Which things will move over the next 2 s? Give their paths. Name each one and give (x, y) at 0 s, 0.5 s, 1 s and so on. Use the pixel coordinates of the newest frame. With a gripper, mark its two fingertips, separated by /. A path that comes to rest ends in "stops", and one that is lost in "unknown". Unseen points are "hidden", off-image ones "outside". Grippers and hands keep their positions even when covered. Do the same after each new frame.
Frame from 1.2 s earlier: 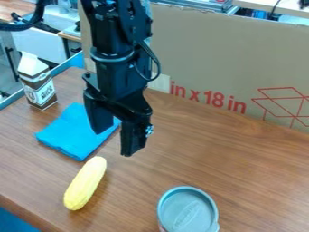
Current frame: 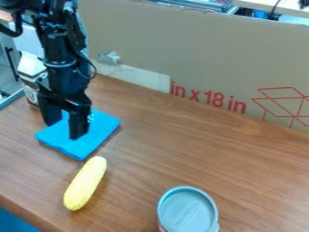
blue folded cloth: (78, 131) (78, 131) (70, 138) (49, 156) (29, 173)
black robot gripper: (53, 124)/(77, 138) (56, 126)/(78, 138) (49, 135)/(71, 147) (27, 154)/(51, 166) (6, 173)/(30, 185)

